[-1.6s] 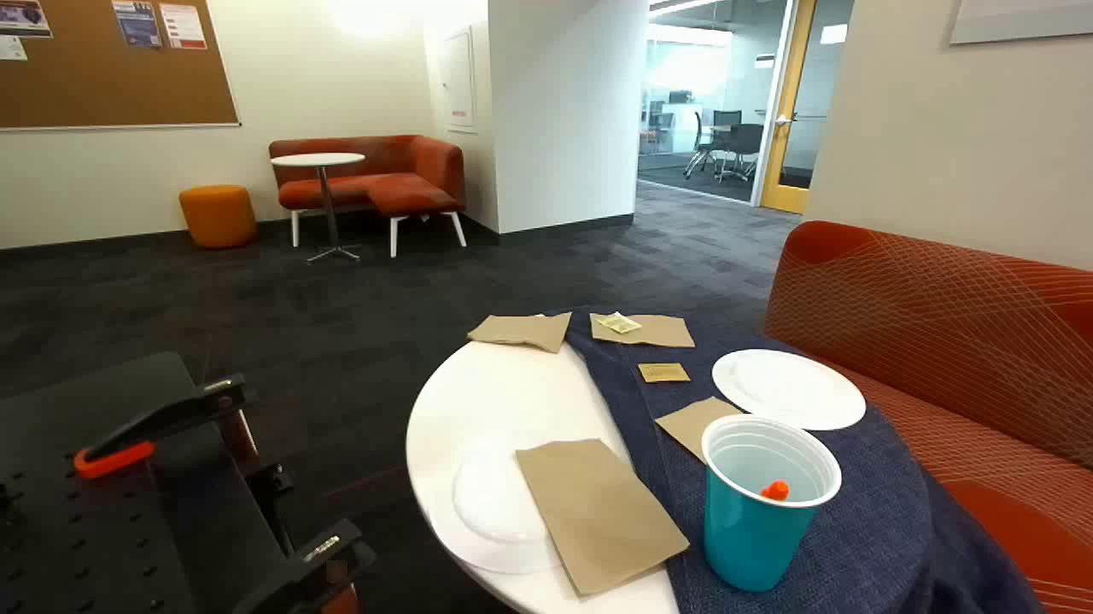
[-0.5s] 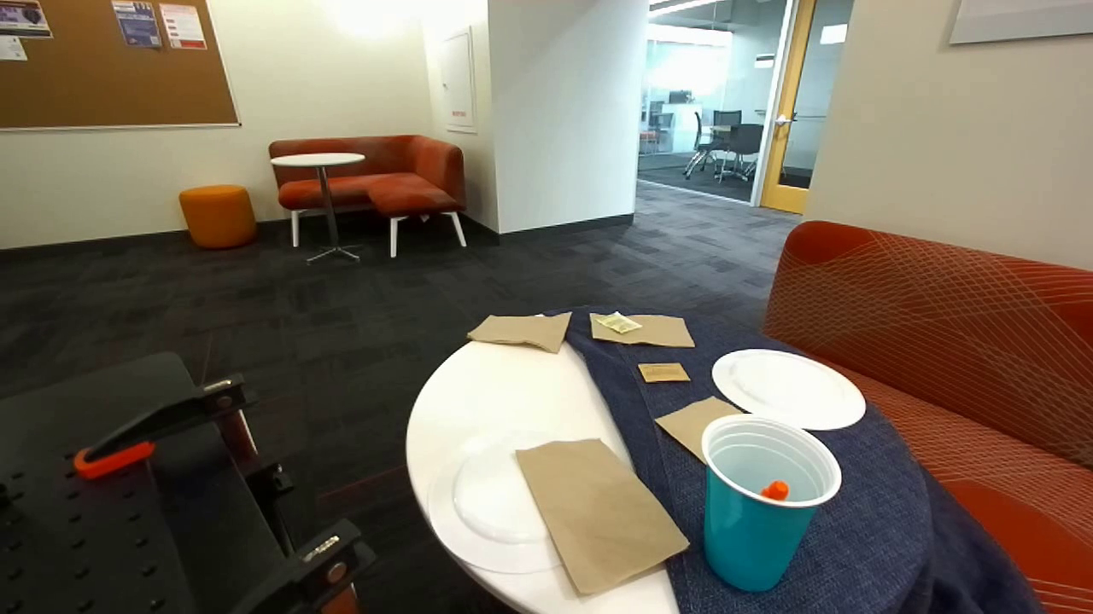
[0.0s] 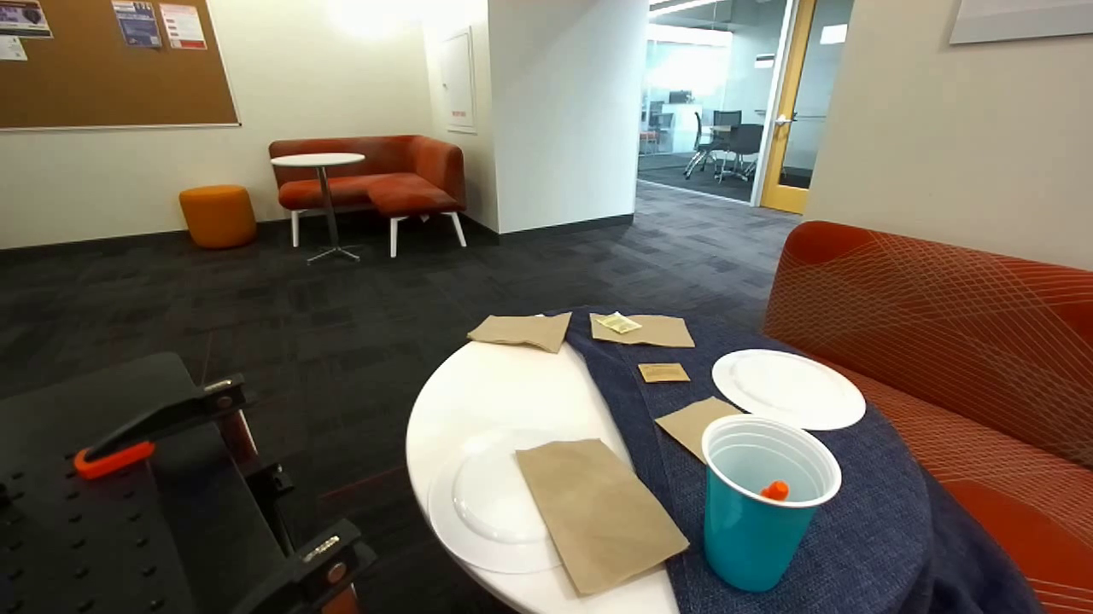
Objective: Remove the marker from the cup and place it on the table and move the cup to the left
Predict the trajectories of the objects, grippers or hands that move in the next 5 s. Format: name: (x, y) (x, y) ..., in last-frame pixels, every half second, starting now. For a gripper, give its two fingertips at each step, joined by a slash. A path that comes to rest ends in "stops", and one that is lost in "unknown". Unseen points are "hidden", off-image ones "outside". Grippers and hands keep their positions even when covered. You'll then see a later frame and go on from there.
gripper: outside outside (711, 76)/(580, 100) (806, 192)/(645, 196) (835, 213)/(667, 214) (830, 227)/(669, 226) (836, 290)/(687, 284) (883, 344)/(726, 339) (882, 431)/(766, 416) (867, 457)/(765, 442) (834, 449)/(750, 436)

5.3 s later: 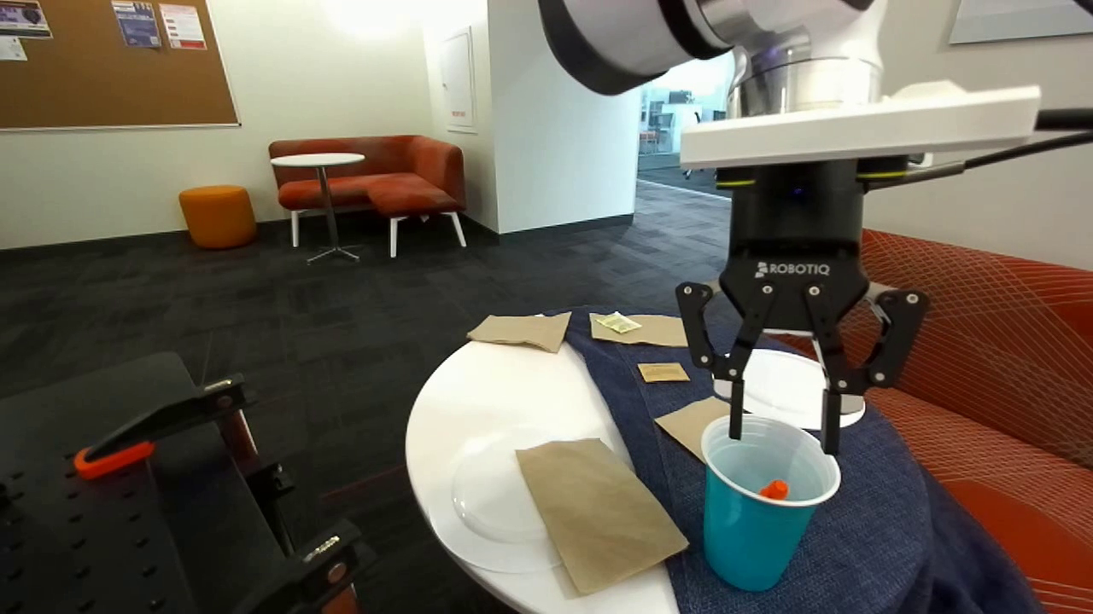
orange-capped gray marker: (760, 524) (760, 524) (760, 524) (760, 524) (760, 524) (762, 526) (771, 515) (782, 497) (801, 419) (804, 306) (749, 203)
gripper: (824, 449)/(738, 435) (801, 465)/(723, 452) (804, 470)/(733, 458) (812, 475)/(749, 464) (813, 481)/(756, 471) (814, 496)/(760, 485) (786, 499)/(768, 496) (785, 473)/(767, 470) (804, 388)/(785, 386) (828, 252)/(804, 254) (753, 152)/(733, 156)

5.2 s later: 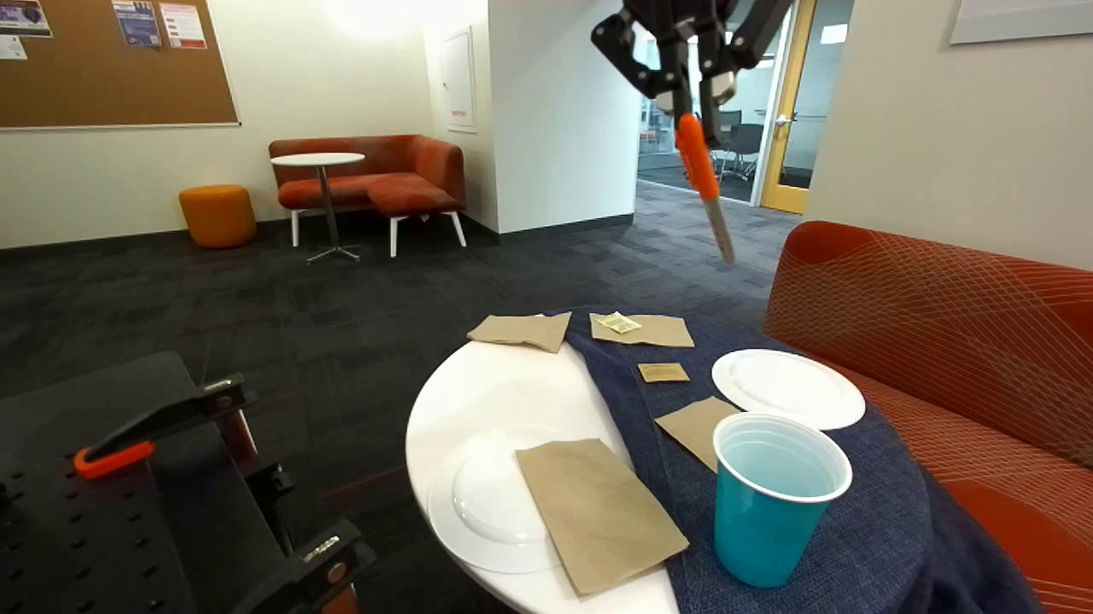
orange-capped gray marker: (707, 188) (608, 198) (540, 218) (518, 252) (496, 286) (487, 317) (494, 335) (495, 385) (540, 391) stops
gripper: (708, 146)/(690, 150) (606, 163)/(592, 166) (537, 192)/(526, 194) (515, 223)/(505, 224) (494, 267)/(485, 268) (487, 302)/(478, 303) (495, 322)/(487, 322) (496, 354)/(480, 354) (518, 354)/(465, 357) (554, 316)/(490, 320) (582, 265)/(516, 276)

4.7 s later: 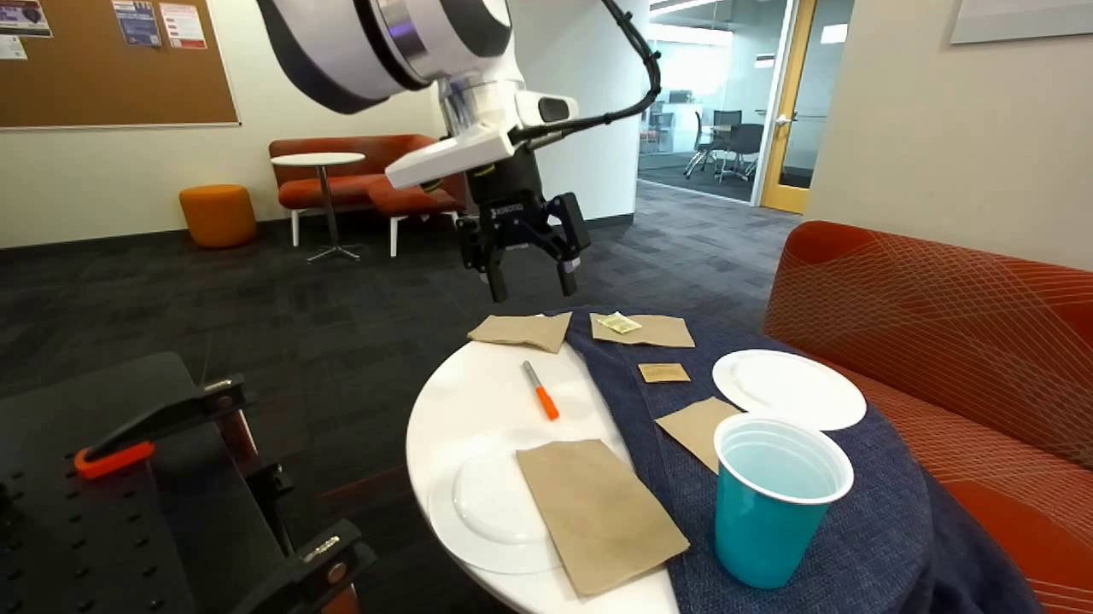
gripper: (567, 292)/(503, 299) (598, 248)/(528, 262) (662, 238)/(576, 254) (755, 246)/(639, 256) (782, 288)/(658, 284) (782, 341)/(667, 333) (758, 393)/(651, 374) (748, 428)/(643, 400) (748, 436)/(644, 408) (758, 423)/(656, 399) (770, 461)/(664, 430)

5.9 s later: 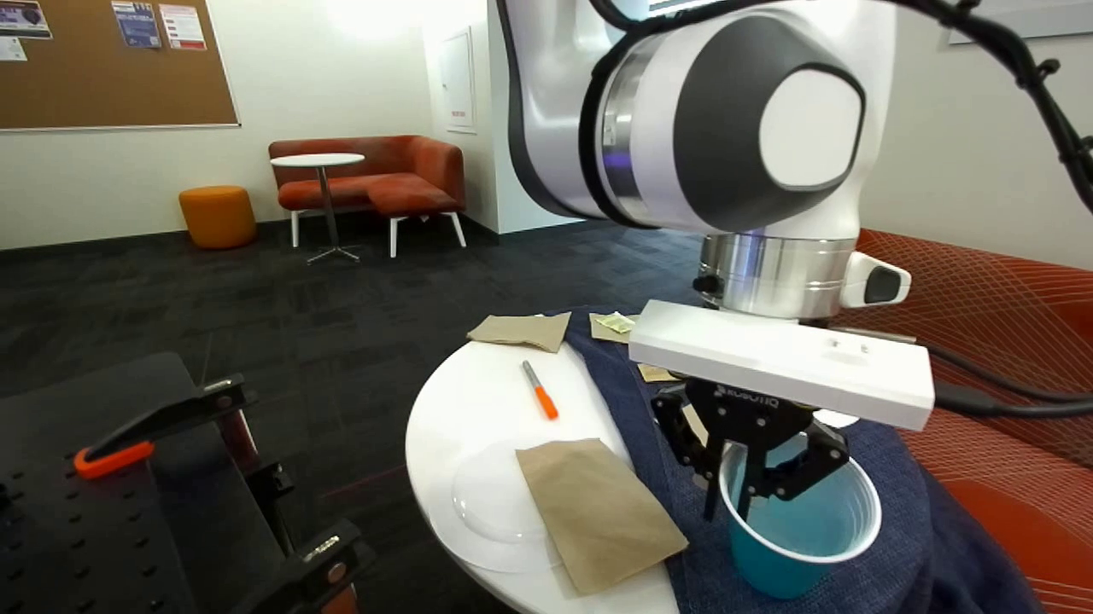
teal plastic cup: (796, 515) (789, 474) (754, 371) (681, 282) (607, 290) (532, 299) (480, 311) (469, 326) stops
gripper: (741, 526)/(709, 514) (729, 489)/(728, 488) (726, 364)/(724, 364) (647, 297)/(646, 297) (552, 290)/(551, 291) (484, 303)/(483, 303) (457, 325)/(456, 325) (446, 339)/(445, 339) (460, 334)/(441, 341) (479, 314)/(428, 333) (480, 286)/(417, 304)

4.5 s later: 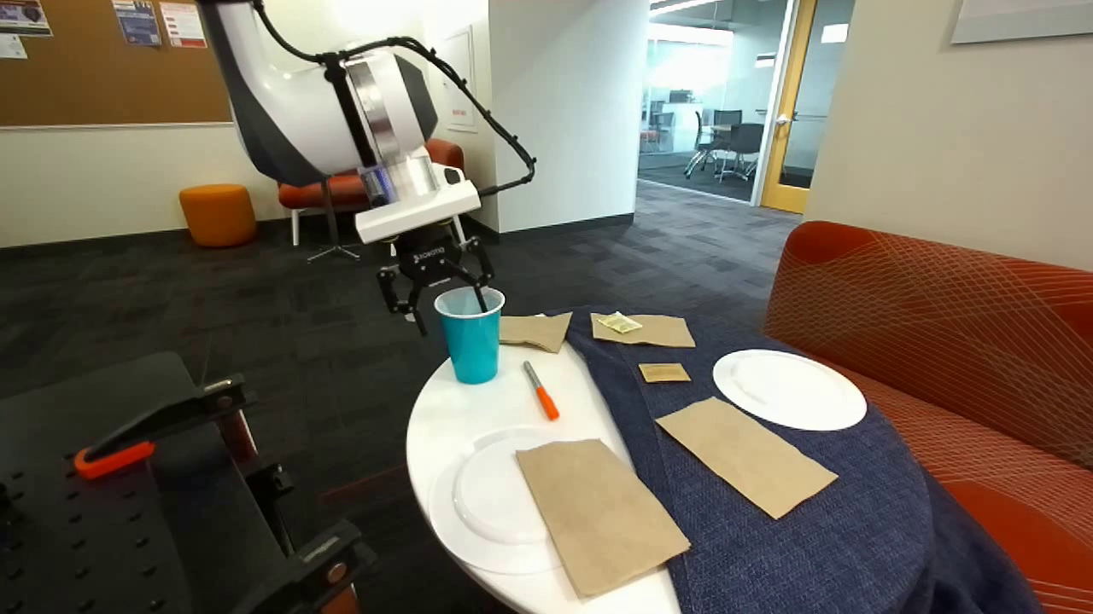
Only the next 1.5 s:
gripper: (480, 311)/(427, 331) (479, 283)/(416, 301) (491, 228)/(424, 243) (515, 176)/(445, 193)

